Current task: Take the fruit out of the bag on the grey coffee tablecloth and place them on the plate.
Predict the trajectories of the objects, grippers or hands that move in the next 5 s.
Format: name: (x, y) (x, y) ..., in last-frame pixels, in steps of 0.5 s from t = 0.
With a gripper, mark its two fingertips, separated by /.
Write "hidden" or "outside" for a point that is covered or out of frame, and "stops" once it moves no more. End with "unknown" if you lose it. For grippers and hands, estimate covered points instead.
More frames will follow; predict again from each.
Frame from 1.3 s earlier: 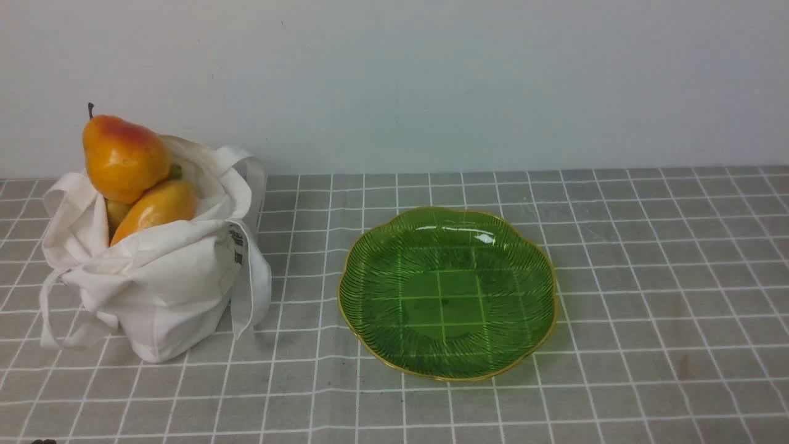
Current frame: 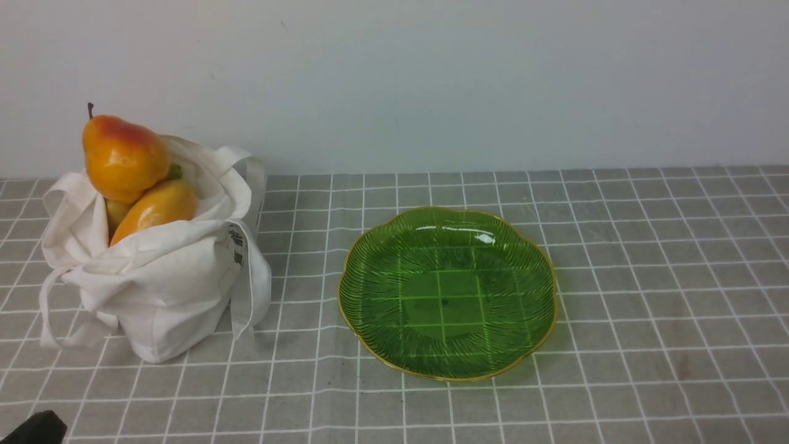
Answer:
orange-red pear: (125, 157) (125, 157) (125, 157) (125, 157) (125, 157) (125, 159) (116, 139) (246, 178) (443, 272) (394, 284) (385, 273)
robot's left gripper: (60, 428)/(60, 428) outside (19, 303)/(19, 303) (19, 181)/(20, 180) (67, 133)/(106, 121) (87, 143)/(146, 120) (97, 133)/(138, 117) (229, 73)/(267, 69) (454, 229)/(487, 244) (442, 233)/(493, 255) (317, 48)/(318, 49)

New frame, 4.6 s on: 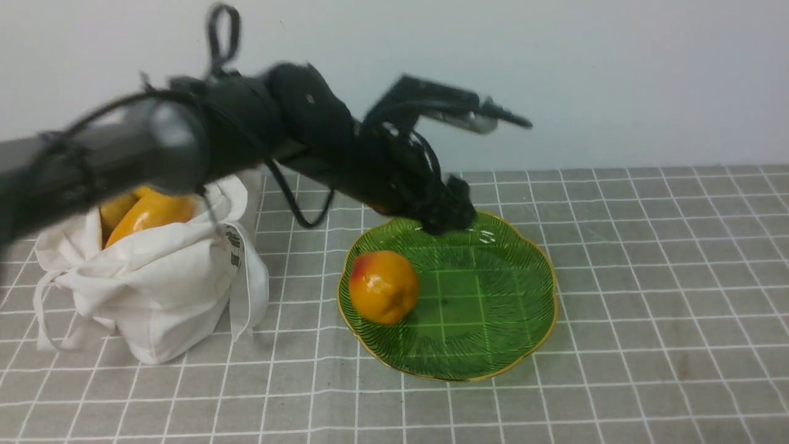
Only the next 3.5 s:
orange-red pear: (383, 286) (386, 270) stops
robot's left gripper: (434, 210)/(477, 230) (273, 55)/(273, 55) (111, 229)/(111, 229) (69, 309)/(69, 309) outside stops

